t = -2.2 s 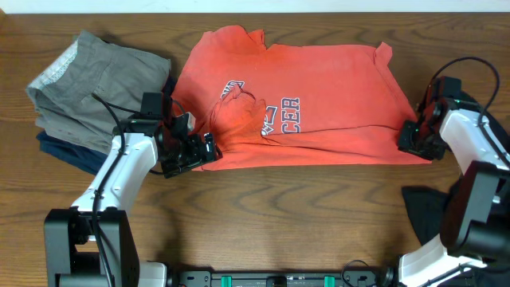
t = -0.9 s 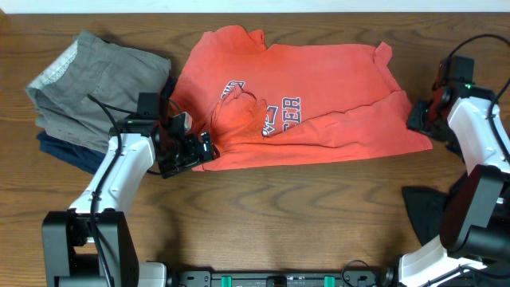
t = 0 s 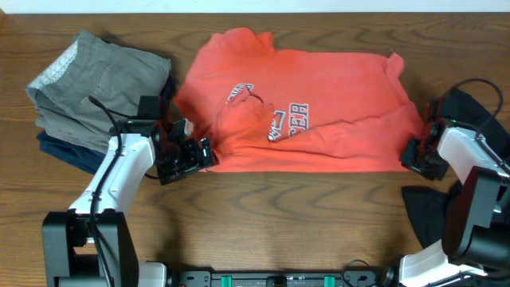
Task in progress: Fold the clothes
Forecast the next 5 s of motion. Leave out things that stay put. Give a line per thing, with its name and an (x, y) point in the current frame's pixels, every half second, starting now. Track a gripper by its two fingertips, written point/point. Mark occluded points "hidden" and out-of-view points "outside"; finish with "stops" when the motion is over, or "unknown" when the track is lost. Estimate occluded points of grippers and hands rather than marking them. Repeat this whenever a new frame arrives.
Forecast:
robot's left gripper: (186, 174)/(218, 162) (184, 173)/(216, 161) (190, 178)/(220, 172) (186, 174)/(211, 170) (191, 170)/(215, 167) (192, 170)/(193, 170) (186, 174)/(196, 173) (196, 171)/(215, 168) (181, 171)/(182, 171) (157, 157)/(168, 155) (165, 168)/(180, 166)
robot's right gripper: (412, 168)/(424, 174) (408, 155)/(421, 162) (376, 147)/(376, 147) (370, 159)/(370, 159) (370, 160)/(370, 160) (370, 160)/(370, 160) (372, 162)/(372, 162) stops

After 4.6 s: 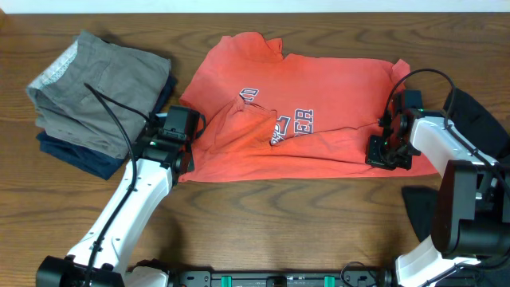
red t-shirt: (300, 116) (300, 116) (300, 116) (300, 116) (300, 116) (300, 116) (301, 123) (302, 130) (303, 136) stops
robot's left gripper: (156, 161)/(171, 159) (169, 164)/(183, 162) (191, 150)/(205, 148) (193, 163)/(207, 161) (192, 172)/(206, 170) (193, 159)/(209, 157) (190, 178)/(206, 176) (183, 201)/(200, 199) (178, 149)/(210, 145) (199, 56)/(235, 59) (209, 56)/(241, 58)
robot's right gripper: (374, 164)/(374, 164) (374, 165)/(374, 165) (375, 170)/(375, 170) (381, 179)/(381, 179) (382, 179)/(382, 179) (391, 149)/(391, 149) (396, 167)/(396, 167) (407, 191)/(407, 191) (392, 158)/(419, 171) (386, 155)/(412, 167) (383, 166)/(409, 178)

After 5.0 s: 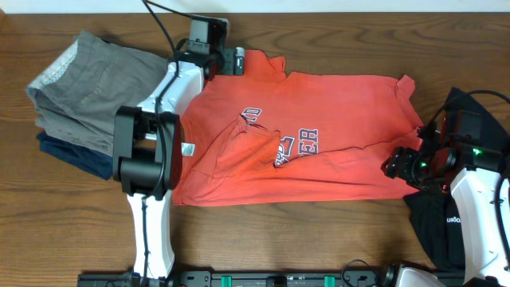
robot's left gripper: (209, 56)/(241, 58) (219, 52)/(249, 54) (242, 57)/(245, 57) (238, 61)/(239, 61) (233, 72)/(233, 72) (232, 78)/(233, 77) (232, 79)/(232, 78) (232, 79)/(232, 78) (231, 79)/(232, 78) (230, 79)/(231, 78) (224, 74)/(225, 74)
robot's right gripper: (383, 166)/(409, 178) (382, 169)/(408, 181) (383, 171)/(407, 182) (392, 139)/(420, 150) (397, 94)/(422, 104) (402, 74)/(420, 84) (407, 78)/(414, 83) (408, 79)/(414, 83) (407, 76)/(418, 82) (409, 84)/(410, 84) (418, 84)/(418, 84)

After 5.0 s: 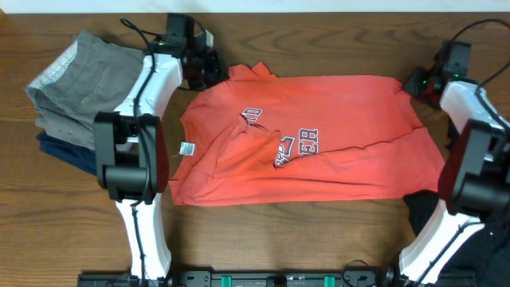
red t-shirt: (303, 139) (307, 148) (308, 161) (307, 169) (304, 170) (304, 170) (304, 170) (305, 170) (305, 170) (311, 170) (315, 170)
robot's left gripper: (224, 74)/(225, 74) (208, 88)/(208, 88) (200, 129)/(201, 128) (200, 165)/(200, 164) (191, 181)/(198, 178) (193, 175)/(201, 172) (212, 160)/(226, 157) (216, 161)/(231, 158) (216, 161)/(231, 158) (216, 161)/(231, 158) (214, 166)/(229, 164)
robot's right gripper: (418, 84)/(418, 84) (449, 91)/(449, 91) (466, 123)/(466, 123) (462, 146)/(462, 146) (470, 148)/(481, 154) (431, 144)/(450, 152) (412, 164)/(429, 173) (412, 157)/(426, 165) (419, 164)/(419, 164) (462, 158)/(462, 158) (462, 164)/(479, 173)

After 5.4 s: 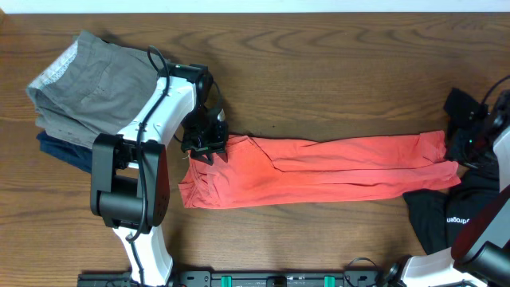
red t-shirt: (315, 170) (315, 170) (315, 170) (316, 169) (311, 169) (302, 169) (294, 170) (286, 170) stops
robot's left gripper: (214, 163)/(226, 161) (213, 154)/(226, 152) (208, 138)/(221, 135) (206, 138)/(219, 136) (197, 137)/(210, 134) (196, 138)/(210, 135) (196, 139)/(210, 135) (196, 139)/(210, 135) (196, 141)/(210, 137) (195, 145)/(210, 141) (195, 145)/(209, 141)
robot's right gripper: (450, 155)/(472, 164) (446, 159)/(473, 167) (432, 166)/(459, 172) (440, 164)/(440, 164) (434, 142)/(434, 142) (375, 147)/(375, 147) (340, 155)/(340, 155) (332, 163)/(334, 163) (323, 166)/(345, 162) (315, 161)/(326, 159) (302, 155)/(313, 153)

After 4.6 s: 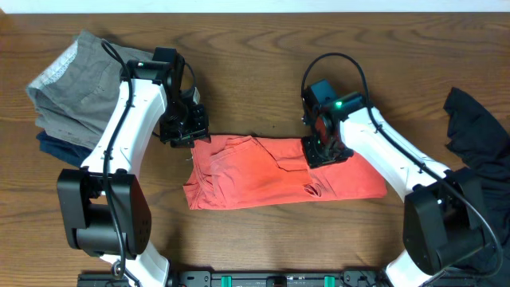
red t-shirt: (283, 171) (283, 171) (283, 171) (283, 171) (283, 171) (283, 171) (280, 168) (280, 168) (280, 168) (281, 168) (273, 169)
robot's left gripper: (195, 145)/(210, 141) (195, 145)/(209, 141) (195, 145)/(209, 141) (195, 145)/(210, 141) (195, 145)/(209, 141) (195, 145)/(209, 141) (195, 146)/(210, 142) (191, 163)/(215, 158) (193, 170)/(220, 167) (205, 174)/(215, 173) (196, 168)/(197, 167)
robot's right gripper: (309, 163)/(324, 160) (309, 153)/(310, 153) (307, 148)/(316, 147) (296, 154)/(313, 150) (305, 154)/(315, 151) (308, 149)/(308, 149) (296, 150)/(316, 145) (324, 127)/(356, 126) (337, 133)/(370, 134) (337, 133)/(369, 134) (342, 135)/(375, 136)

